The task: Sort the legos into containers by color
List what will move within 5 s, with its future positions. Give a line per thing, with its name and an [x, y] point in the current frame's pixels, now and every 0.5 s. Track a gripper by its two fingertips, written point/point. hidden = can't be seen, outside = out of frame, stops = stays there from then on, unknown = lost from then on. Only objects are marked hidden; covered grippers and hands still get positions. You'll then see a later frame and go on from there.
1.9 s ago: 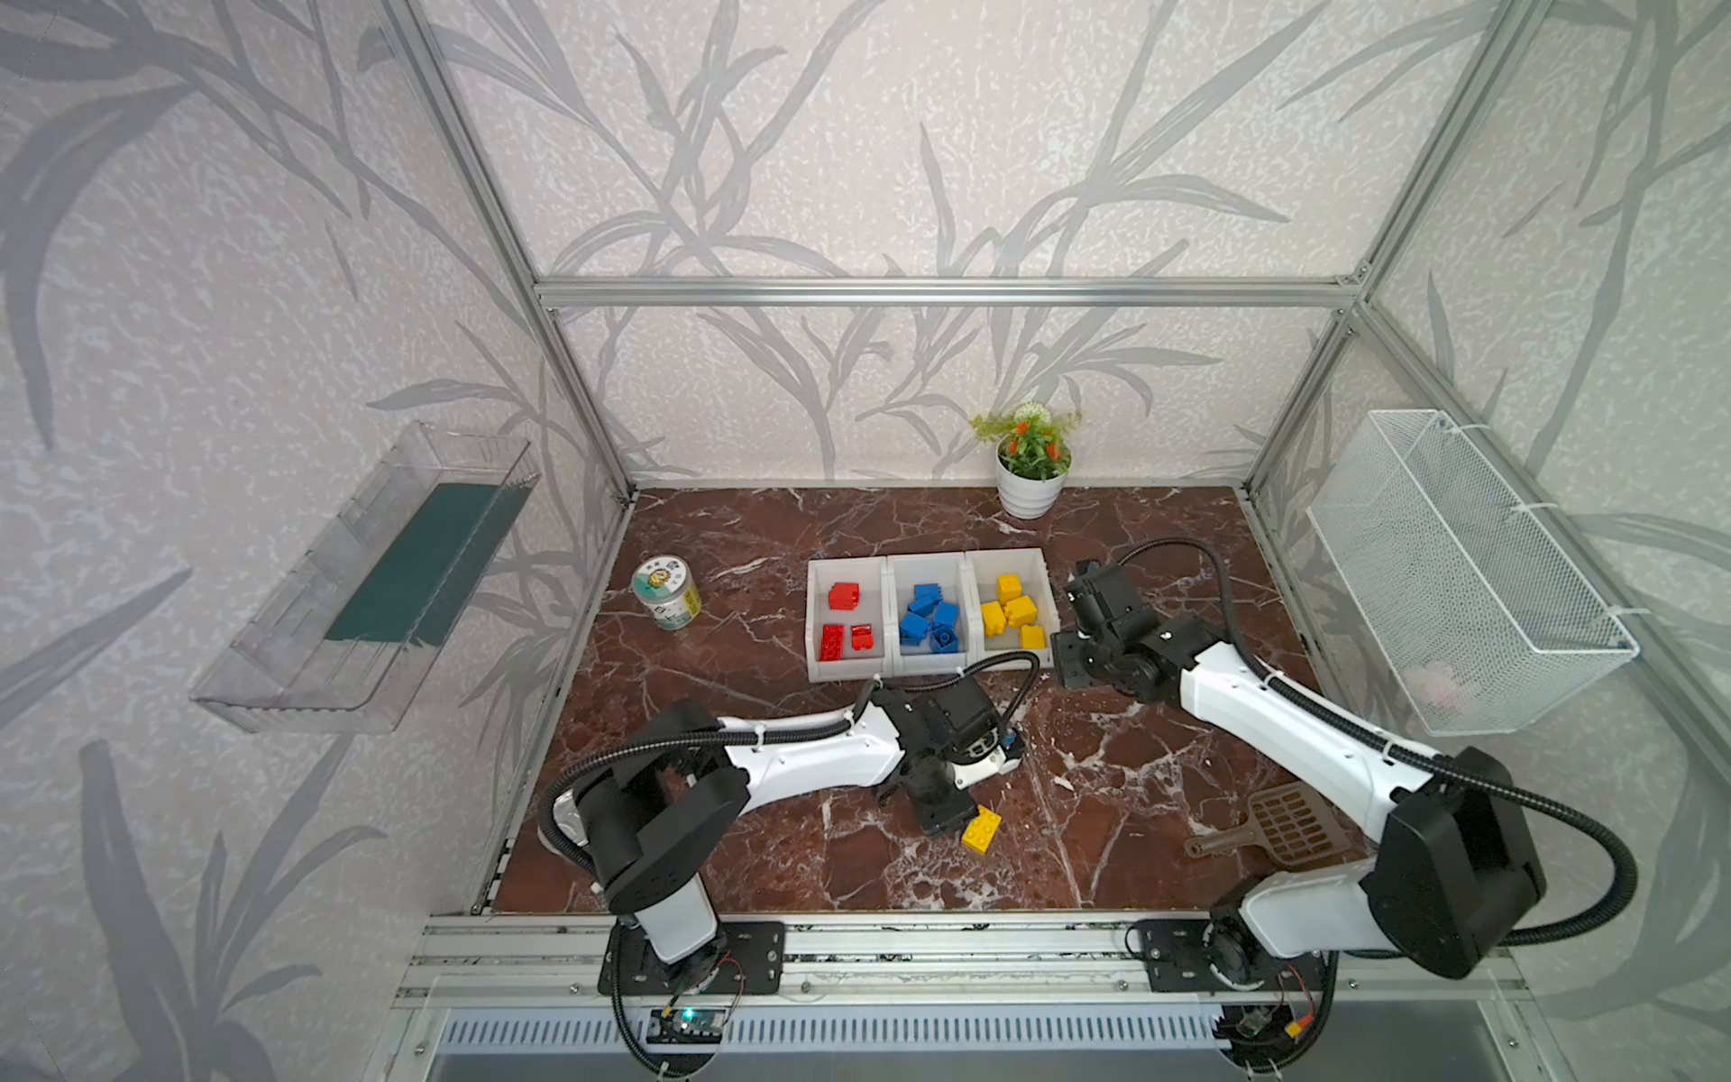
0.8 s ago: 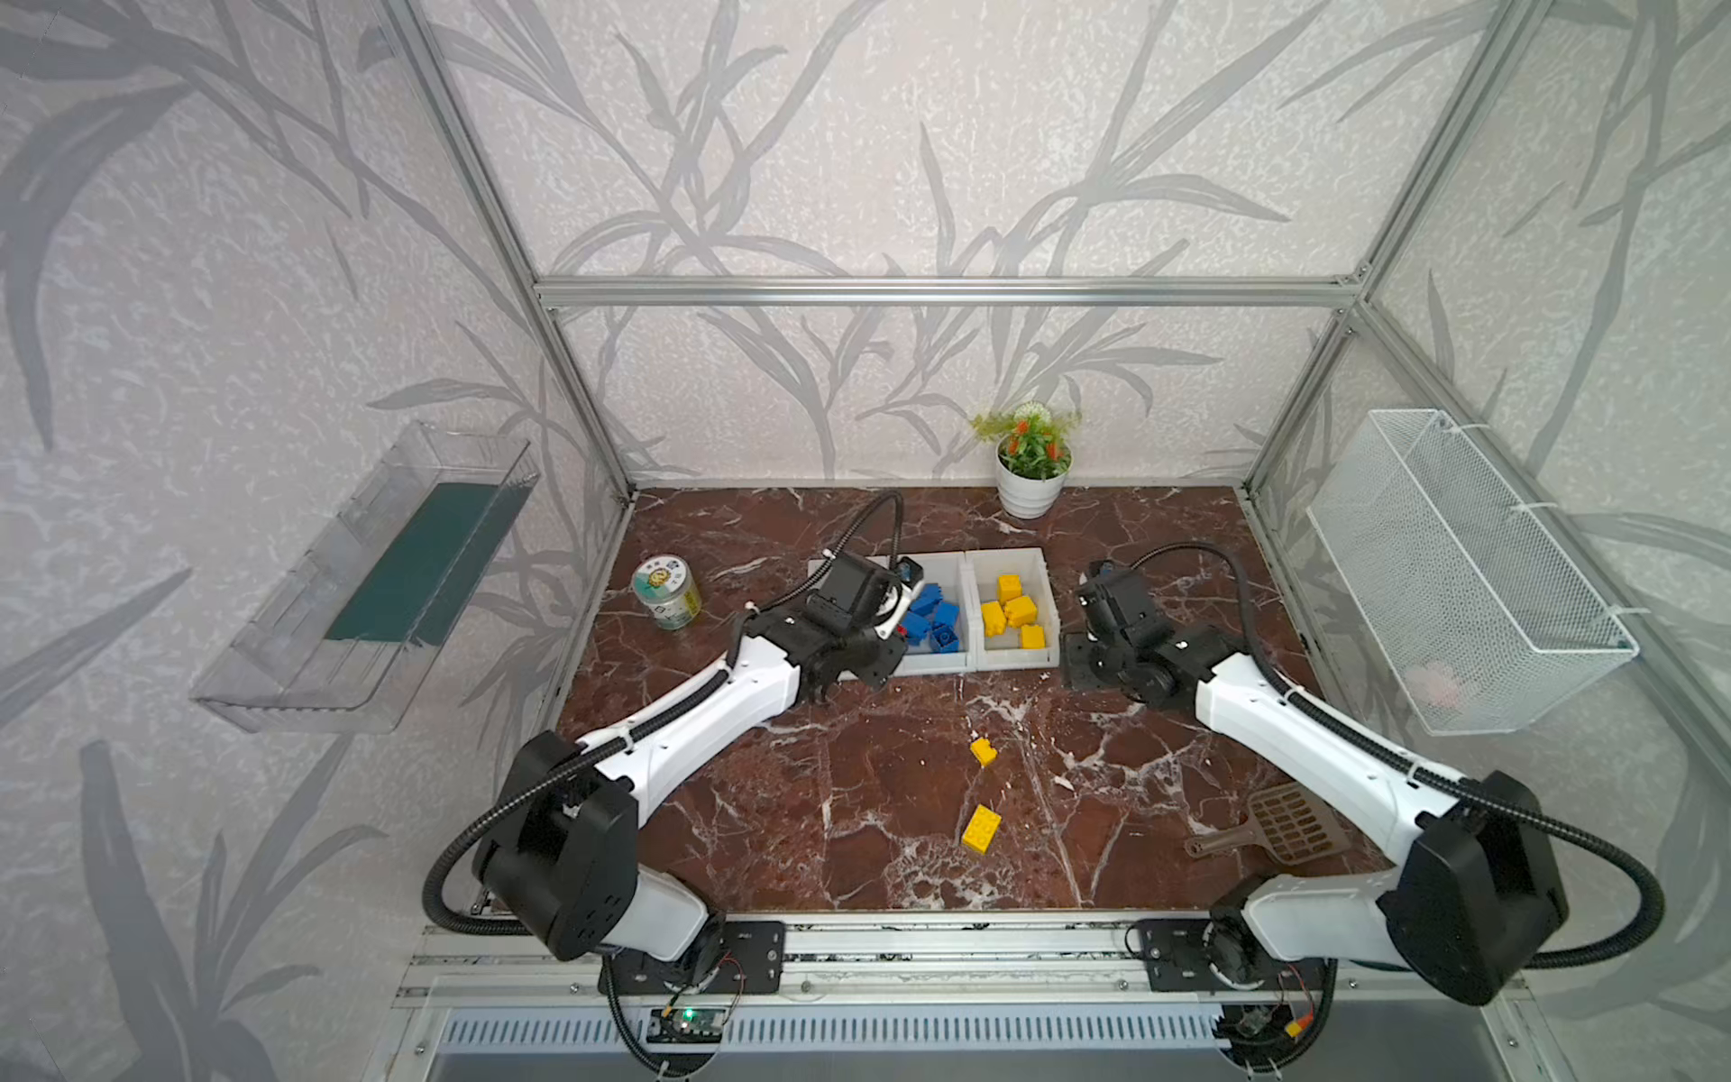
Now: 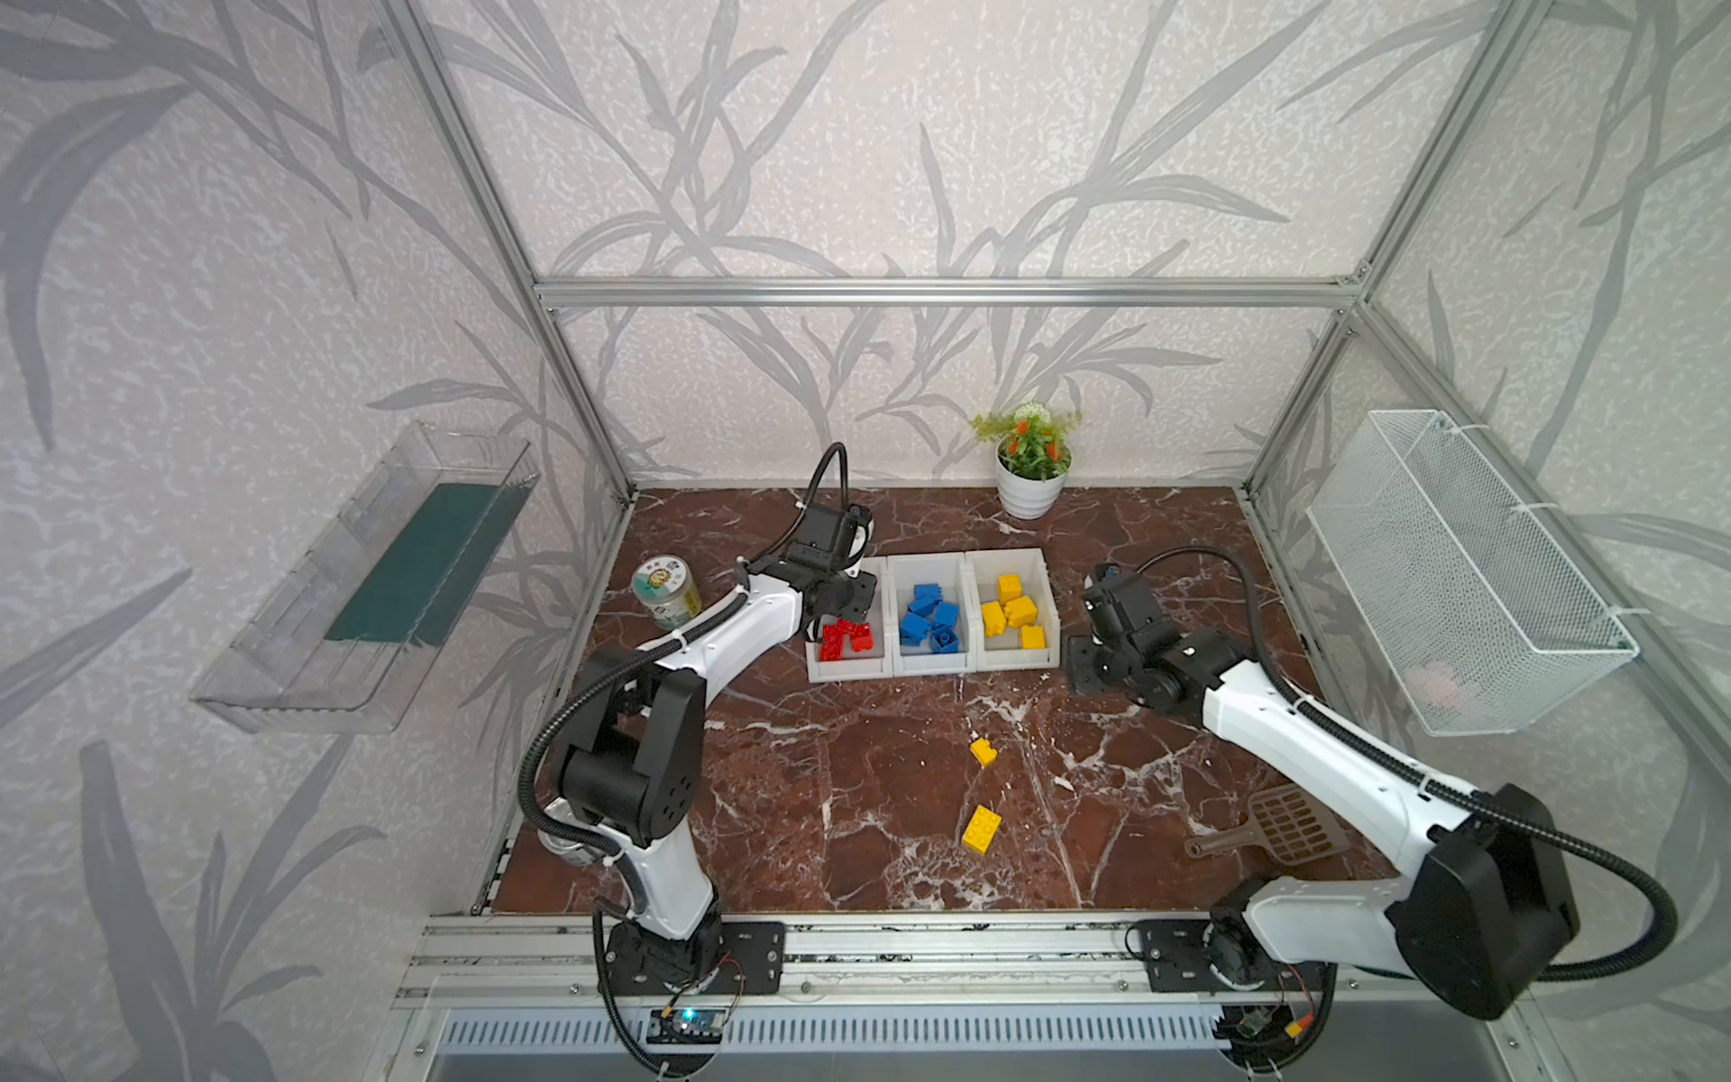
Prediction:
small yellow lego brick: [982, 752] [982, 752] [982, 752] [982, 752] hidden hidden hidden hidden [1004, 639] [1006, 641] hidden
robot's left gripper: [840, 584]/[867, 593] [827, 589]/[861, 598] [786, 606]/[824, 610] [776, 620]/[816, 622] [774, 623]/[814, 624] stops
robot's right gripper: [1069, 658]/[1113, 656] [1069, 658]/[1113, 656] [1028, 697]/[1067, 689] [975, 732]/[1005, 718] [971, 748]/[993, 737] [976, 751]/[991, 743] [978, 744]/[991, 736] [981, 616]/[995, 610] [986, 608]/[1017, 598] [986, 610]/[1017, 600] [993, 632]/[1024, 622]

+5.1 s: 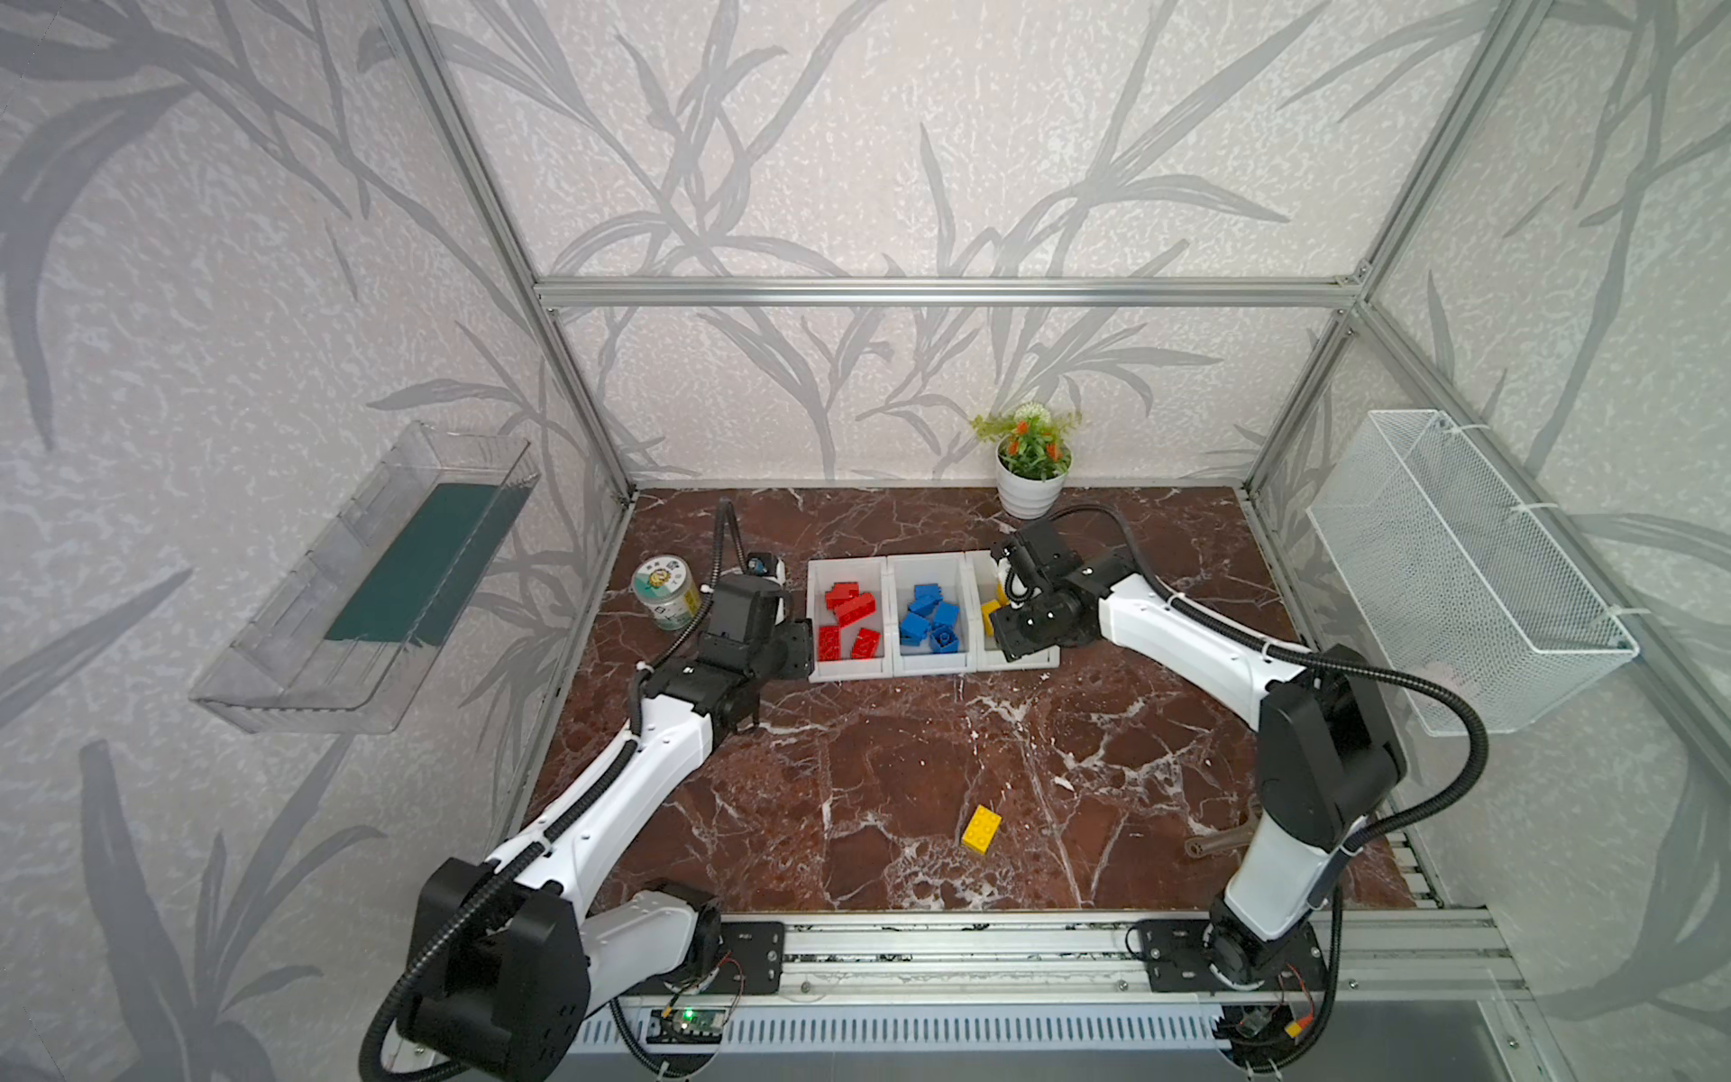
large yellow lego brick: [982, 830] [982, 830] hidden hidden hidden hidden hidden [993, 638] stops
robot's left gripper: [768, 632]/[809, 631] [770, 635]/[811, 633] [772, 638]/[813, 636] [773, 638]/[813, 636] [773, 638]/[813, 636] [773, 638]/[814, 637] [773, 637]/[813, 636] [767, 638]/[808, 636] [767, 638]/[808, 636] [722, 622]/[774, 616] [655, 641]/[727, 621]
robot's right gripper: [995, 643]/[1026, 632] [976, 750]/[1005, 726] [958, 832]/[981, 795] [962, 840]/[985, 801] [972, 850]/[994, 812] [976, 841]/[994, 811] [965, 638]/[989, 619] [985, 628]/[1016, 610] [987, 630]/[1019, 612] [1064, 590]/[1105, 583] [1108, 641]/[1176, 640]

